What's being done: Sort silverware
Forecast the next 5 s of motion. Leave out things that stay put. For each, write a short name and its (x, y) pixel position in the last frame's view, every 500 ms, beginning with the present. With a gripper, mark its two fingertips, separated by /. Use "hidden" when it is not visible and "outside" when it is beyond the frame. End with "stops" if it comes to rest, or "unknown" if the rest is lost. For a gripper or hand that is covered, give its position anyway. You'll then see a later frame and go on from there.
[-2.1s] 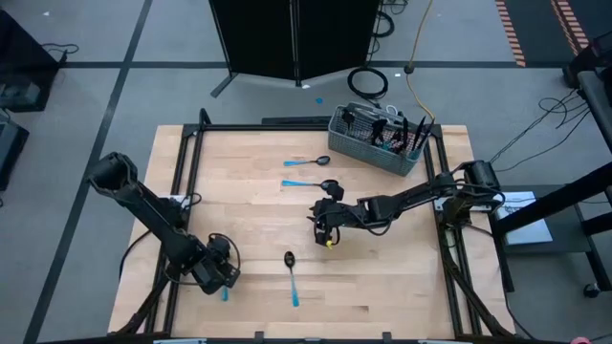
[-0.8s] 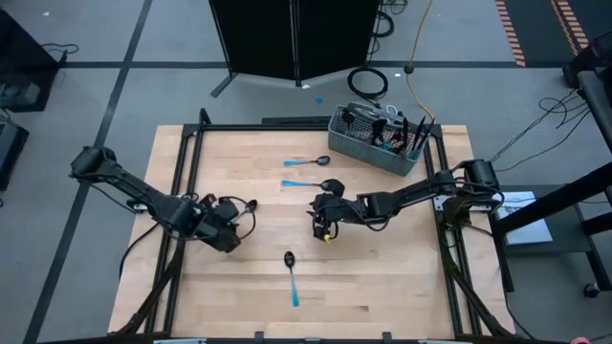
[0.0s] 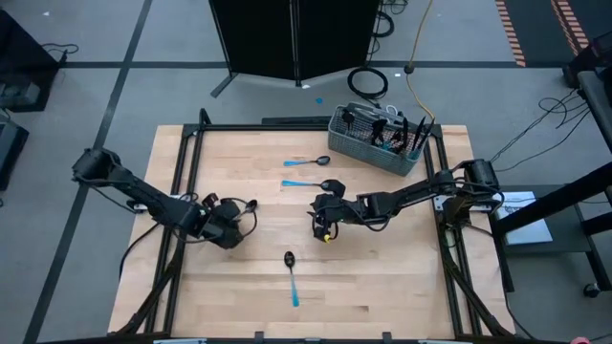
blue-handled spoon: (235, 218) (235, 217) (236, 218) (264, 199) (266, 194) (268, 189) (270, 187) (271, 185) (272, 183) hidden hidden
robot's left gripper: (236, 214)/(240, 220) (238, 212)/(242, 219) (242, 214)/(242, 214) (265, 199)/(265, 199) (265, 193)/(265, 193) (271, 188)/(271, 188) (271, 185)/(271, 185) (273, 185)/(273, 185) (274, 184)/(274, 186) (267, 169)/(269, 180) (243, 159)/(246, 169)
robot's right gripper: (308, 211)/(310, 205) (308, 211)/(310, 205) (308, 215)/(311, 208) (300, 210)/(303, 203) (288, 194)/(290, 186) (269, 198)/(274, 180) (269, 191)/(274, 176) (267, 185)/(271, 173) (269, 178)/(269, 177) (298, 147)/(298, 147) (345, 108)/(345, 108)

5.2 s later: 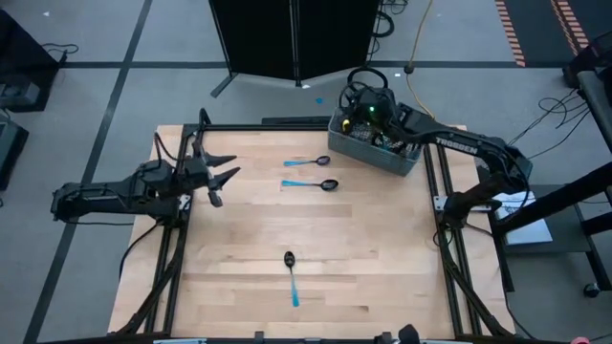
blue-handled spoon: (310, 184) (310, 184) (310, 184) (310, 184) (310, 184) (310, 184) (311, 185) (311, 174) (285, 171) (276, 183) (280, 187)
robot's left gripper: (237, 158)/(241, 168) (238, 159)/(241, 169) (238, 158)/(242, 168) (266, 177)/(267, 187) (296, 176)/(297, 185) (314, 183)/(315, 191) (314, 185)/(314, 190) (315, 176)/(315, 177) (286, 163)/(286, 163) (274, 186)/(274, 186) (283, 193)/(283, 193)
robot's right gripper: (349, 105)/(349, 105) (352, 121)/(352, 120) (353, 122)/(357, 121) (339, 148)/(342, 144) (326, 202)/(328, 197) (330, 211)/(332, 206) (330, 211)/(332, 206) (332, 204)/(334, 199) (331, 202)/(334, 197) (316, 204)/(319, 199) (315, 207)/(318, 202)

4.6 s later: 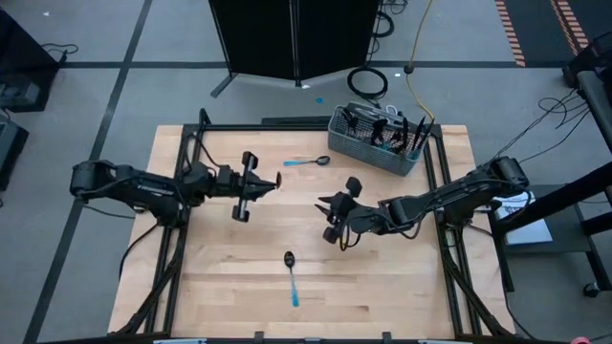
blue-handled spoon: (275, 185) (282, 188) (288, 190) (296, 195) (299, 195) (301, 193) (303, 188) (324, 161) (346, 126) stops
robot's left gripper: (275, 186)/(275, 186) (285, 198)/(285, 198) (288, 198)/(288, 198) (291, 195)/(291, 195) (297, 197)/(297, 197) (297, 195)/(297, 195) (299, 192)/(298, 198) (287, 172)/(286, 186) (259, 155)/(263, 168) stops
robot's right gripper: (315, 204)/(318, 198) (314, 205)/(317, 200) (309, 201)/(315, 190) (290, 205)/(295, 188) (286, 203)/(290, 186) (287, 198)/(289, 190) (289, 195)/(289, 195) (315, 166)/(315, 166) (354, 120)/(354, 120) (356, 129)/(356, 129) (355, 136)/(362, 133)

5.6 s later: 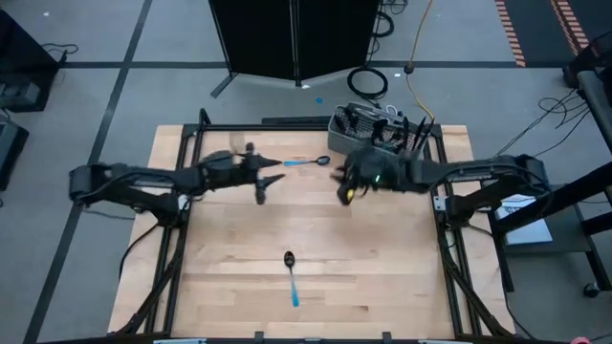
small blue-handled spoon: (307, 161) (307, 161) (307, 161) (307, 161) (306, 160) (302, 162) (300, 172) (300, 185) (300, 198) (302, 200) (308, 195)
robot's left gripper: (281, 162)/(284, 173) (304, 156)/(305, 166) (304, 156)/(307, 165) (299, 156)/(301, 165) (299, 160)/(299, 162) (299, 154)/(299, 154) (291, 187)/(291, 188) (293, 201)/(293, 201) (299, 203)/(299, 203) stops
robot's right gripper: (331, 173)/(335, 167) (326, 230)/(329, 223) (328, 236)/(331, 229) (326, 236)/(329, 229) (324, 236)/(327, 229) (324, 237)/(327, 229) (321, 222)/(324, 215) (302, 218)/(307, 205) (296, 217)/(303, 196) (296, 208)/(302, 193) (301, 196)/(301, 196)

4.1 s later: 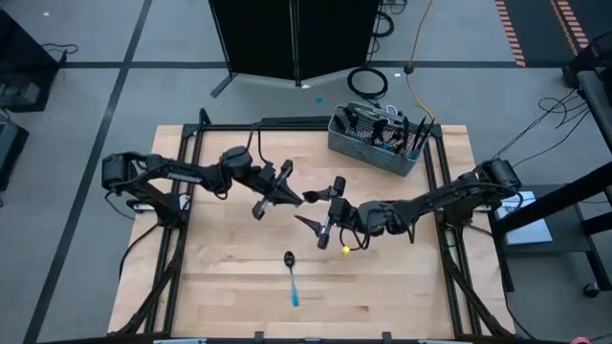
small blue-handled spoon: (300, 201) (302, 200) (312, 190) (336, 165) (362, 135) (352, 122) stops
robot's left gripper: (301, 203)/(301, 203) (302, 203)/(302, 203) (302, 204)/(302, 204) (300, 183)/(295, 194) (284, 175)/(280, 187) (285, 195)/(279, 206) (287, 205)/(282, 216) (286, 214)/(281, 226) (293, 267)/(284, 276) (297, 276)/(286, 281) (294, 271)/(287, 274)
robot's right gripper: (296, 214)/(303, 194) (298, 205)/(302, 193) (301, 196)/(301, 196) (314, 183)/(314, 183) (361, 110)/(361, 110) (358, 117)/(358, 117) (358, 125)/(361, 123) (363, 131)/(371, 125) (339, 197)/(342, 189) (337, 217)/(340, 208) (338, 216)/(341, 206)

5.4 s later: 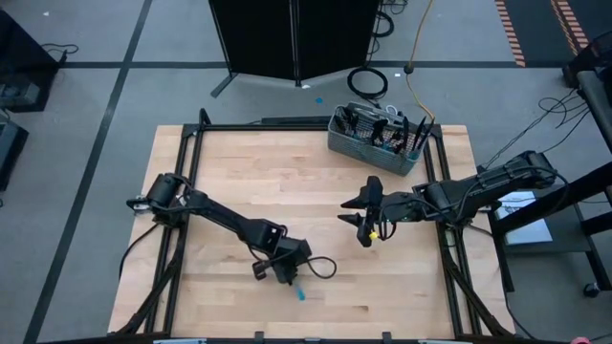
blue-handled spoon: (293, 274) (306, 231) (309, 229) (310, 227) (310, 227) (315, 216) (326, 179) (335, 159) (345, 140) (352, 124) (352, 124)
robot's left gripper: (291, 268)/(291, 269) (306, 228)/(306, 228) (309, 225)/(309, 225) (310, 224)/(310, 224) (311, 224)/(311, 224) (317, 221)/(311, 224) (279, 184)/(277, 196) (268, 182)/(269, 195) (268, 185)/(268, 199) (266, 184)/(265, 198) (257, 185)/(256, 198)
robot's right gripper: (338, 216)/(341, 206) (339, 217)/(343, 208) (318, 233)/(321, 220) (309, 237)/(313, 223) (309, 229)/(309, 227) (314, 219)/(314, 219) (326, 166)/(326, 166) (349, 116)/(349, 116) (350, 125)/(352, 123) (348, 128)/(356, 122) (349, 184)/(351, 176)

